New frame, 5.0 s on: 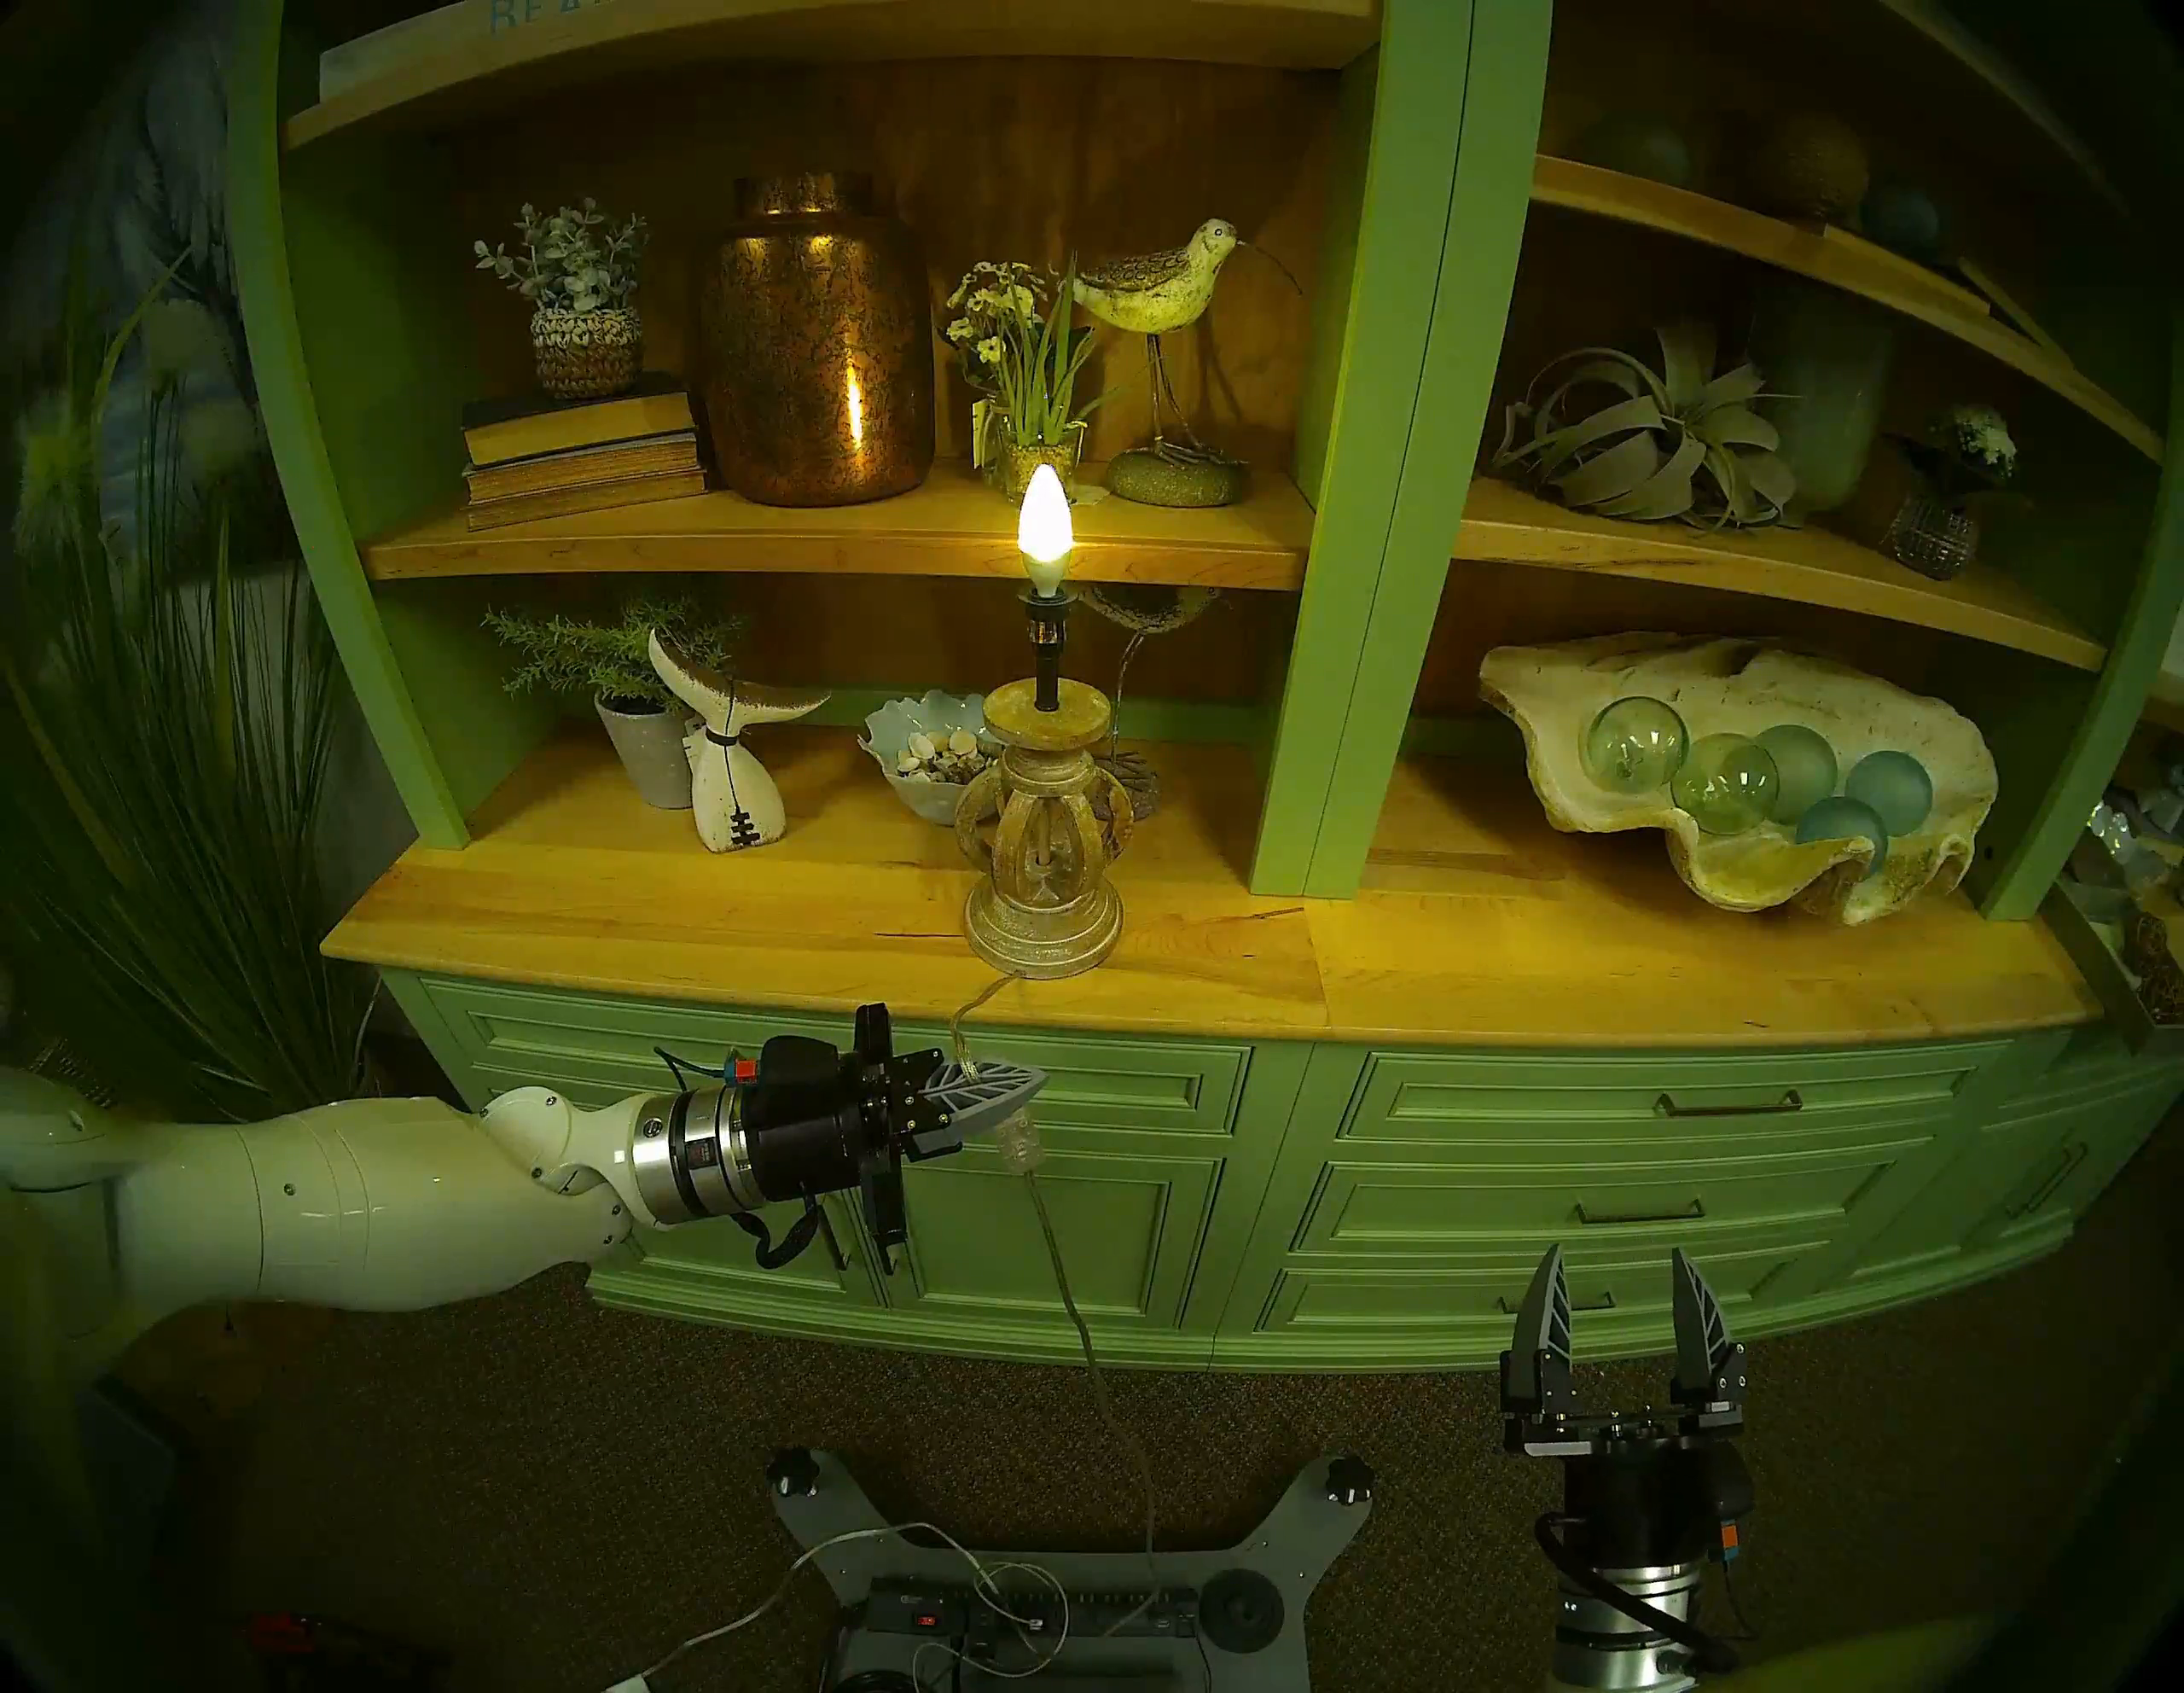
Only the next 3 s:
clear lamp cord with inline switch: (1020, 1143) (1023, 1193) (1027, 1243) stops
robot's left gripper: (974, 1084)/(974, 1088) (973, 1080)/(974, 1085) (957, 1171)/(962, 1279) (829, 1143)/(867, 1211) (900, 1227)/(943, 1290) (788, 1279)/(839, 1339) (749, 1304)/(815, 1357)

